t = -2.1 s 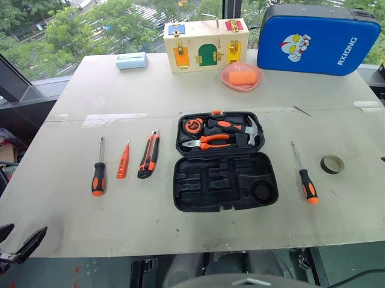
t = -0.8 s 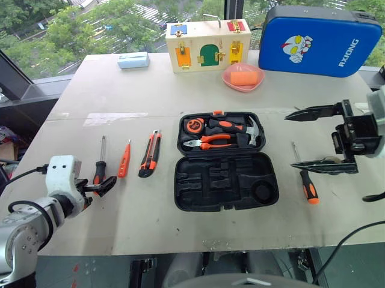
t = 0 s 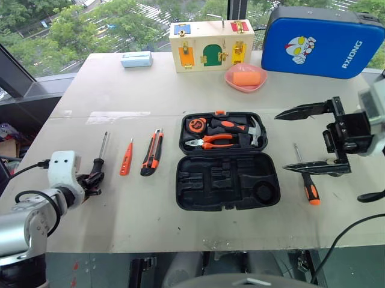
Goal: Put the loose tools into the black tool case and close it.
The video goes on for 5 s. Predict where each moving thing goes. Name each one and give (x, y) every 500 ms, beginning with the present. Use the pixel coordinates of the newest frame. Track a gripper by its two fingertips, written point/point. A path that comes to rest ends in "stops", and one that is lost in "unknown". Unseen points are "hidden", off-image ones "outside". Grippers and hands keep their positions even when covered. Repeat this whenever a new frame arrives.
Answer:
black and orange screwdriver: (97, 166) (123, 149) (203, 158) (209, 158) (214, 158) (214, 159) (218, 158) stops
orange voltage tester pen: (127, 159) (127, 158) (125, 160) hidden hidden hidden hidden (132, 156) stops
left gripper: (96, 175)/(103, 173) (117, 154)/(124, 157) (196, 155)/(194, 164) (200, 154)/(198, 164) (204, 152)/(202, 162) (210, 152)/(208, 156) (220, 151)/(218, 156) (218, 131)/(218, 148) (230, 144)/(224, 178) (227, 153)/(220, 188) (224, 154)/(218, 188)
right gripper: (274, 118)/(282, 167) (275, 125)/(282, 173) (279, 146)/(285, 191) (282, 146)/(285, 190) (283, 146)/(286, 189) (284, 144)/(286, 188) (292, 144)/(290, 185) (335, 163)/(318, 190) (374, 204)/(349, 216) (331, 181)/(307, 191) (323, 187)/(309, 190)

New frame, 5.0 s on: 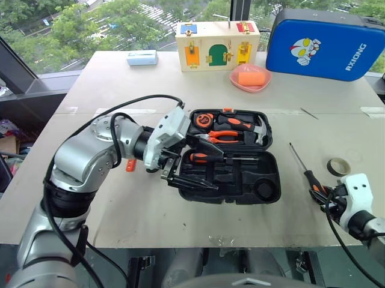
black and orange screwdriver: (309, 176) (260, 154) (242, 160) (236, 167) (237, 167) (237, 167) (237, 167) (240, 167) (237, 167) stops
orange voltage tester pen: (133, 155) hidden hidden hidden hidden hidden hidden (134, 154) (128, 157) (123, 157) (148, 157)
left gripper: (224, 154)/(218, 188) (186, 155)/(186, 185) (179, 151)/(183, 181) (178, 146)/(184, 176) (182, 147)/(187, 178) (186, 150)/(190, 182) (156, 164)/(167, 188) (87, 193)/(113, 202) (86, 181)/(111, 181) (119, 161)/(130, 159) (143, 158)/(146, 162)
right gripper: (323, 187)/(309, 190) (272, 150)/(271, 163) (254, 149)/(253, 171) (248, 147)/(248, 179) (238, 154)/(240, 175) (232, 159)/(232, 169) (228, 148)/(231, 162) (228, 128)/(239, 162) (231, 123)/(240, 166) (235, 128)/(239, 169) (245, 138)/(247, 177)

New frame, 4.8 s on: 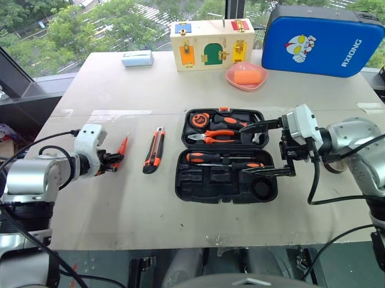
orange voltage tester pen: (121, 153) (188, 162) (204, 169) (205, 177) (206, 182) (206, 182) (206, 181) (206, 178) (205, 175) stops
left gripper: (119, 156)/(124, 157) (179, 161)/(180, 170) (197, 165)/(197, 176) (202, 169)/(197, 185) (198, 156)/(198, 177) (203, 170)/(194, 190) (196, 174)/(192, 183) (198, 169)/(195, 184) (200, 165)/(198, 186) (197, 156)/(199, 182) (204, 165)/(204, 174)
right gripper: (239, 131)/(242, 170) (255, 148)/(255, 187) (260, 151)/(257, 190) (260, 150)/(256, 189) stops

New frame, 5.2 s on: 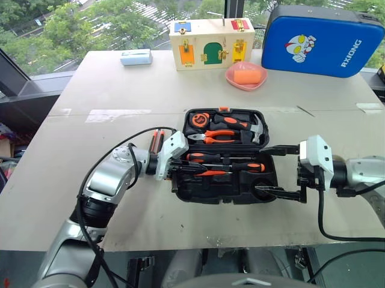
orange and black utility knife: (154, 151) (153, 152) (154, 152) (154, 153) (153, 153) (153, 154) (153, 154) (152, 154) (170, 153) (191, 158) (216, 186)
left gripper: (206, 168)/(206, 171) (206, 169)/(206, 172) (206, 169)/(206, 172) (203, 169)/(202, 172) (194, 169)/(193, 172) (165, 162)/(167, 164) (151, 161)/(160, 160) (149, 159)/(162, 157) (166, 153)/(171, 161) (186, 154)/(183, 170) (212, 179)/(206, 197)
right gripper: (259, 151)/(254, 187) (259, 151)/(254, 187) (258, 150)/(253, 186) (255, 148)/(251, 185) (252, 145)/(248, 181) (247, 144)/(245, 181) (242, 144)/(243, 184) (238, 145)/(241, 187) (248, 154)/(252, 197) (258, 163)/(261, 207) (265, 166)/(263, 211)

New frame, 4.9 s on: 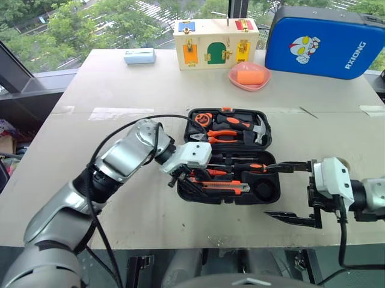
roll of black tape: (338, 167) (338, 167) (338, 167) (340, 167) (340, 167) (340, 167) (338, 166) (339, 166) (327, 168) (276, 178) (272, 182)
left gripper: (211, 179)/(205, 196) (216, 182)/(210, 202) (217, 180)/(213, 190) (216, 185)/(213, 191) (214, 184)/(212, 188) (218, 143)/(215, 172) (226, 136)/(224, 170) (224, 140)/(222, 175) (225, 145)/(223, 181) (219, 159)/(215, 193) (199, 154)/(199, 179)
right gripper: (265, 167)/(263, 212) (264, 163)/(262, 206) (264, 163)/(262, 206) (265, 165)/(263, 208) (273, 167)/(268, 208) (384, 201)/(362, 214) (362, 164)/(339, 185) (334, 168)/(328, 172) (323, 169)/(314, 174) (277, 179)/(270, 190) (279, 169)/(274, 180)

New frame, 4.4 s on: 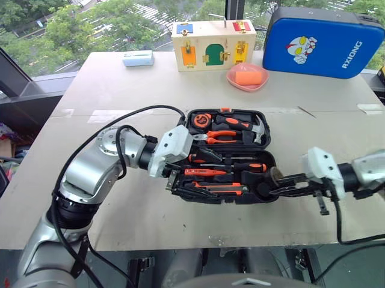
black and orange screwdriver: (216, 158) (216, 158) (216, 158) (216, 158) (215, 162) (217, 172) (218, 177) (217, 177) (217, 177) (215, 167) (213, 156)
black and orange screwdriver: (239, 167) (239, 167) (239, 167) (239, 167) (239, 172) (242, 181) (243, 186) (242, 185) (242, 185) (238, 174) (236, 163)
orange voltage tester pen: (206, 172) (206, 172) (206, 172) (206, 172) (205, 176) (207, 188) (209, 194) (208, 194) (207, 194) (205, 182) (204, 171)
orange and black utility knife: (216, 189) (216, 189) (216, 189) (216, 189) (214, 195) (218, 207) (220, 213) (219, 213) (219, 213) (216, 200) (215, 187)
roll of black tape: (277, 177) (273, 181) (269, 185) (265, 188) (264, 196) (270, 206) (273, 210) (272, 210) (272, 209) (267, 196) (263, 183)
black tool case: (228, 156) (228, 156) (228, 156) (228, 156) (228, 161) (230, 171) (232, 176) (231, 176) (231, 175) (228, 160) (226, 146)
left gripper: (223, 160)/(218, 196) (203, 155)/(202, 182) (183, 151)/(186, 168) (164, 154)/(168, 160) (173, 166)/(174, 171) (178, 183)/(177, 187) (163, 174)/(171, 180) (171, 151)/(180, 154) (183, 144)/(187, 145) (181, 133)/(185, 135) (178, 123)/(182, 126)
right gripper: (276, 181)/(269, 193) (278, 171)/(274, 182) (281, 160)/(278, 172) (284, 156)/(283, 161) (279, 170)/(279, 176) (281, 181)/(282, 187) (291, 165)/(288, 179) (285, 146)/(273, 158) (271, 140)/(266, 143) (270, 128)/(266, 131) (273, 118)/(269, 122)

